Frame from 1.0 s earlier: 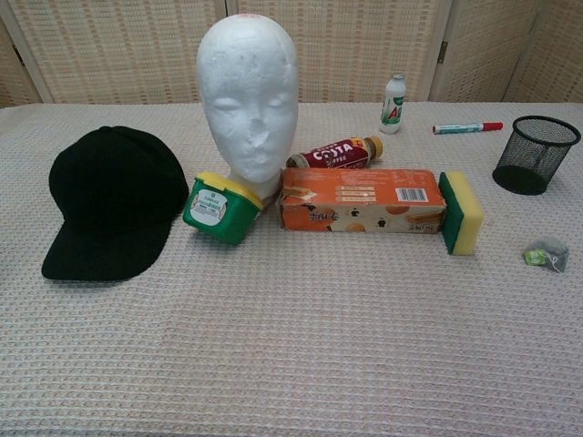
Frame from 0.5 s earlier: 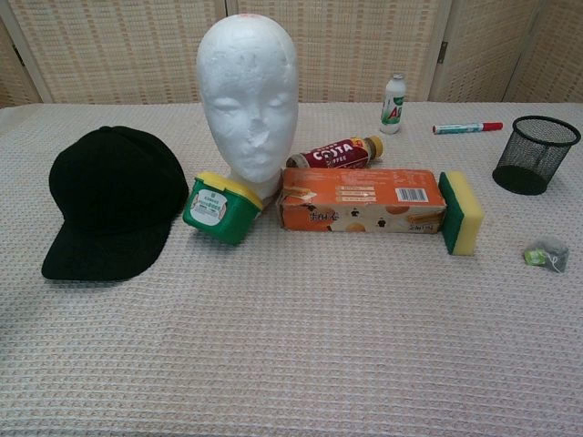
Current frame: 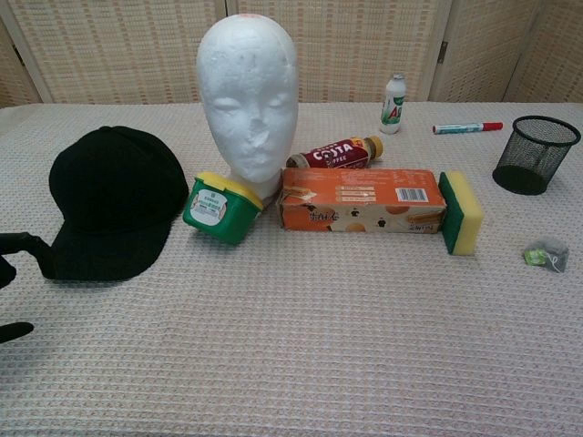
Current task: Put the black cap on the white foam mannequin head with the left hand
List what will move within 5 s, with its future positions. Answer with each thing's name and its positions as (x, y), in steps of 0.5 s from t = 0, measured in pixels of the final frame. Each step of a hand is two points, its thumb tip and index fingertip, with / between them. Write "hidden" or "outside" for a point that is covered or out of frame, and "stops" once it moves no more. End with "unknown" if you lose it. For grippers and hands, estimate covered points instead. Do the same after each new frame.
black baseball cap: (115, 202) (115, 202) (115, 202) (116, 198) (119, 185) (119, 163) (115, 108) (109, 14) (211, 4) (255, 32) (247, 56)
left robot hand: (31, 327)/(50, 275) (75, 304)/(86, 266) (85, 293)/(97, 260) (90, 276)/(100, 254) (85, 251)/(94, 236) (67, 216)/(73, 202) (51, 185)/(55, 169) outside outside (159, 24)/(153, 7) (156, 65)/(152, 49)

